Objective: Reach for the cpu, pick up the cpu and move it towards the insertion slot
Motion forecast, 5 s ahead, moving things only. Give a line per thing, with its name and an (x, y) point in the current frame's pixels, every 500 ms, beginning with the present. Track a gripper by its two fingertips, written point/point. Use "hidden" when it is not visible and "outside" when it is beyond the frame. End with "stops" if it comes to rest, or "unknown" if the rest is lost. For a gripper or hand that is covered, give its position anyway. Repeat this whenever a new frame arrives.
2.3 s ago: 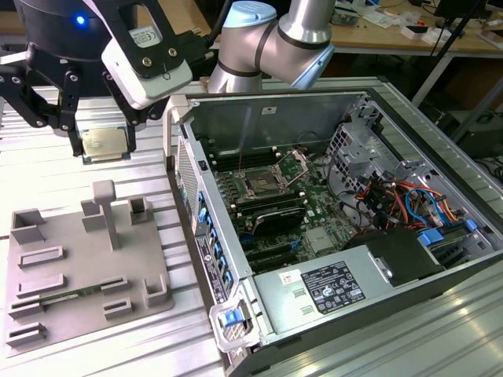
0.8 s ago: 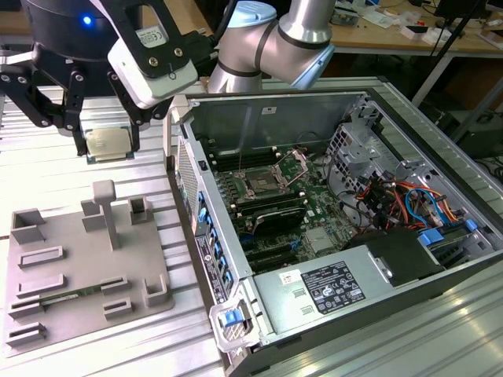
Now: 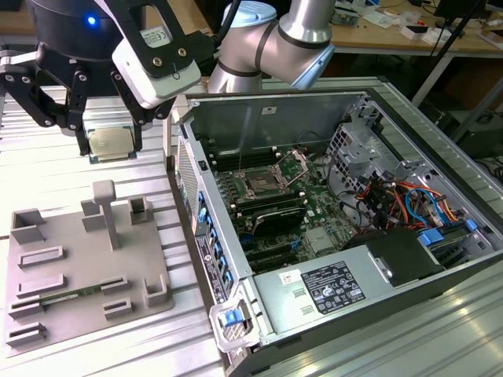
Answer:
square silver CPU: (112, 145) (113, 144) (114, 144) (116, 144) (118, 144) (119, 144) (120, 144) (122, 143) (123, 143) stops
gripper: (135, 156)/(92, 161) (137, 156)/(93, 161) (138, 155)/(95, 161) (139, 155)/(96, 161) (141, 155)/(98, 160) (142, 155)/(99, 160) (143, 155)/(100, 160) (144, 155)/(102, 160) stops

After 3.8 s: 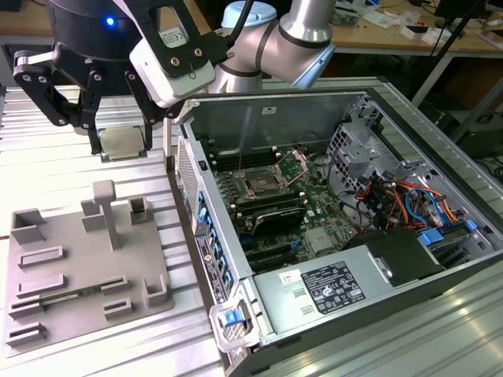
square silver CPU: (123, 143) (124, 143) (125, 143) (127, 142) (128, 142) (130, 142) (132, 142) (134, 142) (136, 141) (138, 141) (140, 141)
gripper: (145, 155)/(102, 160) (146, 154)/(104, 160) (147, 154)/(104, 160) (150, 154)/(108, 159) (151, 154)/(108, 159) (151, 154)/(109, 159) (152, 154)/(110, 159) (154, 153)/(112, 159) (157, 153)/(116, 158) (160, 153)/(118, 158) (161, 152)/(120, 158)

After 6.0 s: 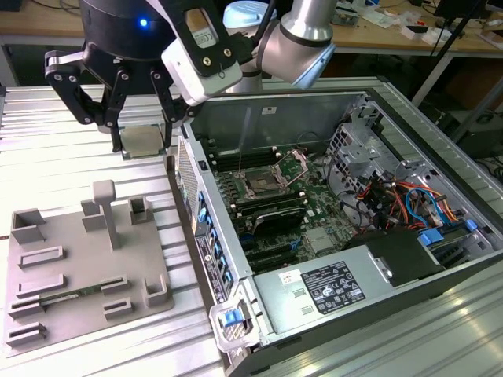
square silver CPU: (142, 141) (144, 141) (145, 141) (147, 141) (148, 141) (149, 141) (151, 141) (153, 140) (155, 140) (156, 140) (160, 139)
gripper: (163, 152)/(122, 157) (164, 152)/(123, 157) (165, 152)/(124, 157) (167, 152)/(126, 157) (168, 152)/(128, 157) (169, 151)/(129, 157) (170, 151)/(130, 156) (172, 151)/(132, 156) (174, 151)/(134, 156) (176, 151)/(136, 156) (179, 150)/(139, 155)

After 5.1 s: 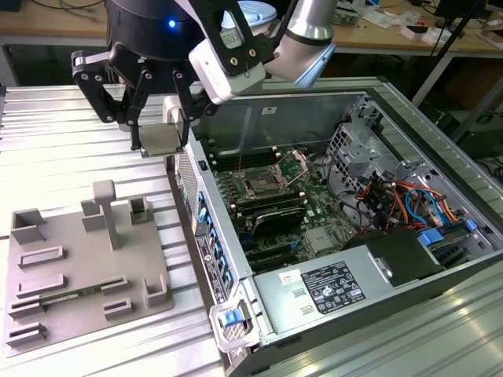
square silver CPU: (160, 139) (163, 139) (165, 139) (167, 139) (169, 138) (171, 138) (173, 138) (175, 138) (177, 138) stops
gripper: (179, 150)/(140, 155) (182, 150)/(143, 155) (183, 150)/(144, 155) (185, 149)/(146, 154) (187, 149)/(148, 154) (189, 149)/(150, 154) (191, 149)/(153, 153) (193, 148)/(155, 153) (194, 148)/(156, 153) stops

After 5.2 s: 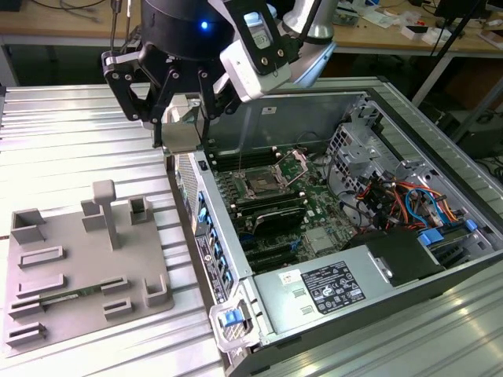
square silver CPU: (182, 137) (184, 137) (187, 137) (189, 137) (193, 136) (197, 136) (201, 136) (204, 135) (208, 135) (212, 134) (214, 134)
gripper: (198, 148)/(160, 152) (200, 147)/(163, 152) (203, 147)/(165, 152) (205, 147)/(168, 151) (208, 146)/(171, 151) (210, 146)/(173, 151) (213, 146)/(176, 150) (219, 145)/(183, 150) (222, 145)/(187, 149) (225, 144)/(190, 149) (227, 144)/(192, 148)

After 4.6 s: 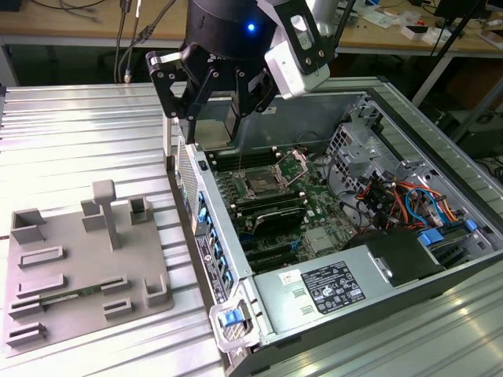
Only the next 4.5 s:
square silver CPU: (212, 134) (215, 134) (217, 134) (220, 134) (222, 134) (224, 134) (226, 134) (228, 133) (232, 133) (245, 132)
gripper: (226, 144)/(190, 149) (228, 144)/(193, 148) (230, 144)/(195, 148) (232, 143)/(197, 148) (234, 143)/(200, 147) (236, 143)/(202, 147) (238, 143)/(204, 147) (240, 142)/(206, 147) (243, 142)/(210, 146) (255, 141)/(222, 145)

